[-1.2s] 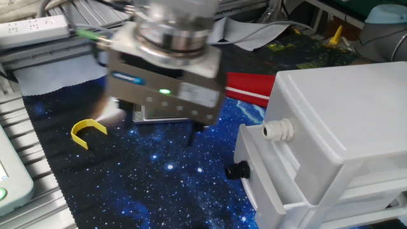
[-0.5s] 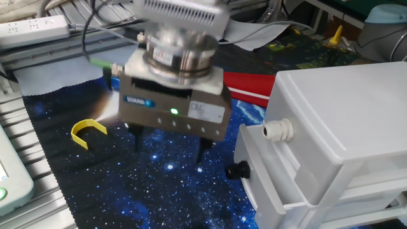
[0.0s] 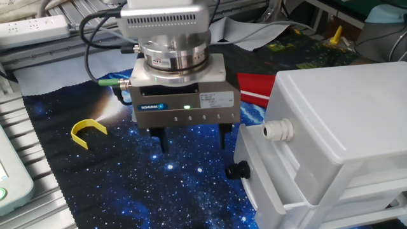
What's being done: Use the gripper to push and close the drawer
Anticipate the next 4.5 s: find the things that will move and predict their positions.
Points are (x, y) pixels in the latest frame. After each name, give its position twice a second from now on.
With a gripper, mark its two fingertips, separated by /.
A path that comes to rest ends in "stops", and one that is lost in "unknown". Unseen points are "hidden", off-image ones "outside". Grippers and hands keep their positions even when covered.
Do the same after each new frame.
white drawer with black knob: (299, 179) (299, 179) (299, 179) (307, 178) (317, 176) (321, 176) stops
robot gripper: (164, 153)/(223, 149) (171, 161)/(230, 155) (178, 167)/(236, 160) (191, 165)/(248, 153) (206, 160)/(263, 143) (193, 155)/(241, 141) (162, 149)/(195, 144) (147, 129)/(171, 129) (145, 99)/(160, 101) (142, 70)/(150, 73)

